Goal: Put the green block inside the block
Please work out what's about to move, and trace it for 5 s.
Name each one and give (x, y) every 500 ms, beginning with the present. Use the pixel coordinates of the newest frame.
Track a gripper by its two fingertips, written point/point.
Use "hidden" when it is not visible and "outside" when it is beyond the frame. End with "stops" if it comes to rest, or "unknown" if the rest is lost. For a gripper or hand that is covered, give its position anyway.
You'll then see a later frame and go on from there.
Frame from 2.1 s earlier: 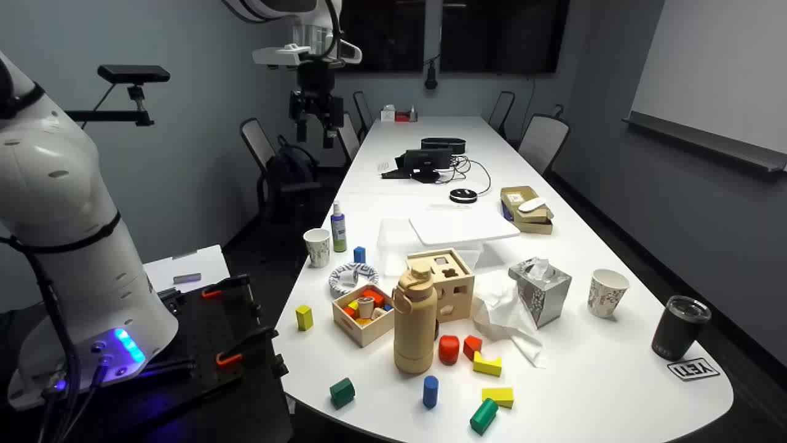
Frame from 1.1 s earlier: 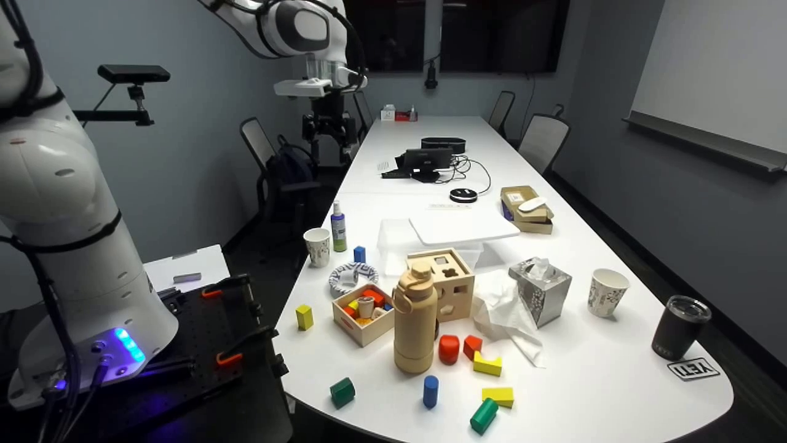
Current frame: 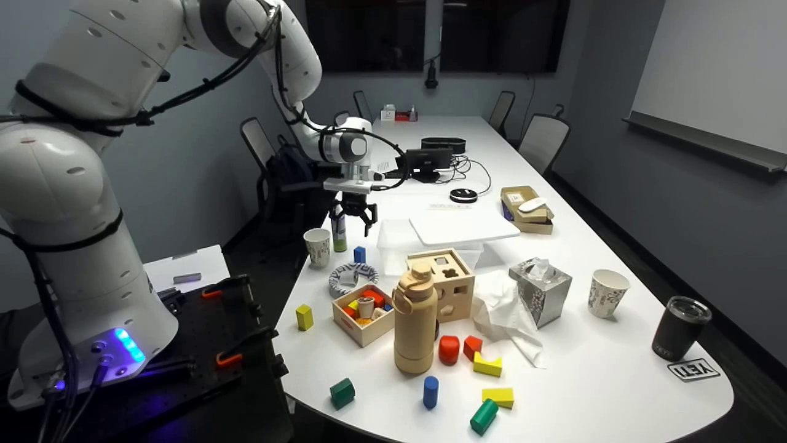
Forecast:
blue block: (359, 255) (359, 255) (359, 255) (359, 255) (359, 255) (360, 255) (359, 249) (356, 223) (388, 196) (413, 205) (426, 218)
gripper: (366, 235)/(340, 232) (364, 249)/(339, 246) (362, 254)/(337, 251) (367, 253)/(343, 251) (367, 255)/(349, 254) (364, 256)/(356, 255) (364, 252)/(355, 252) (357, 224)/(348, 224) (386, 192)/(378, 190) (421, 205)/(415, 201) (422, 220)/(419, 215)

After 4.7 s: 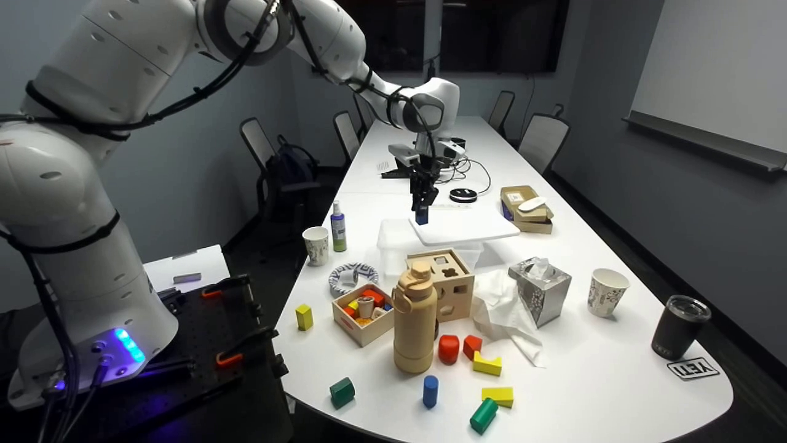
blue block: (422, 214) (429, 221) (434, 234) (436, 240) (439, 246) (440, 249) (442, 251) (444, 252) (443, 252) (438, 257) hidden
gripper: (420, 216)/(416, 211) (428, 221)/(425, 216) (432, 233)/(429, 228) (432, 242)/(429, 237) (436, 245)/(433, 241) (438, 249)/(434, 245) (440, 249)/(436, 245) (442, 251)/(438, 247) (441, 251)/(437, 246) (435, 260)/(431, 255) (437, 262)/(431, 255)

